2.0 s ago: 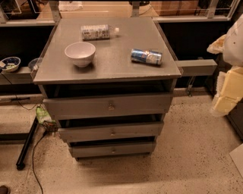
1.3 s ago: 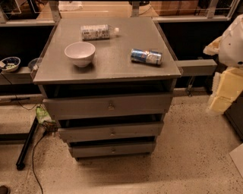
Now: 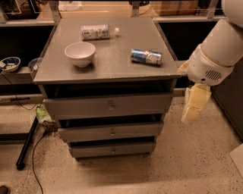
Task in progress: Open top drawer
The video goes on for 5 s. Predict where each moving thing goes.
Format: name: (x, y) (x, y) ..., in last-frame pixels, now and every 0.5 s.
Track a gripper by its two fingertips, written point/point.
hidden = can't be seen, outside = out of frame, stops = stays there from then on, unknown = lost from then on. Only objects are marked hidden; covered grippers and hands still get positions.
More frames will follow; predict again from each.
robot gripper: (178, 71)/(185, 121) (170, 73)/(178, 120) (165, 76)/(172, 120) (162, 78)/(168, 122) (158, 80)/(163, 124) (156, 88)/(161, 131) (151, 91)/(156, 131) (143, 87)/(148, 126) (143, 89)/(146, 127) (140, 90)/(141, 128) (137, 92)/(136, 129)

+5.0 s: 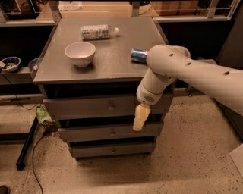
grey wooden drawer: (108, 98) (108, 98) (108, 98) (108, 98) (108, 98) (108, 98) (108, 99) (108, 100) (108, 103) (108, 106) (108, 106)
robot gripper: (137, 92)/(136, 129) (135, 91)/(133, 126) (134, 91)/(131, 124) (133, 91)/(130, 123) (132, 91)/(129, 121) (132, 93)/(129, 124) (131, 96)/(131, 127) (132, 97)/(134, 129) (135, 99)/(142, 135) (142, 106)/(157, 143) (147, 108)/(164, 147)

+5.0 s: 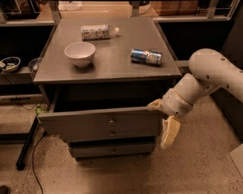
robot gripper: (147, 108)/(164, 147) (143, 101)/(154, 137) (140, 99)/(149, 134) (138, 101)/(147, 134) (137, 102)/(145, 134) (136, 104)/(147, 136) (135, 106)/(148, 138) (135, 108)/(152, 141) (136, 110)/(156, 144) (136, 111)/(159, 147) (136, 111)/(158, 148)

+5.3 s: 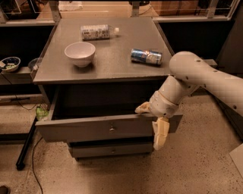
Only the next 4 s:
grey wooden drawer: (109, 110) (109, 110) (109, 110) (109, 110) (109, 111) (109, 114) (109, 117) (109, 121) (109, 124)
robot gripper: (136, 111)/(157, 148) (136, 108)/(154, 145) (136, 107)/(154, 144) (132, 112)/(149, 147) (132, 113)/(151, 149) (133, 118)/(157, 155) (135, 124)/(164, 162) (137, 130)/(171, 170) (139, 136)/(178, 179)

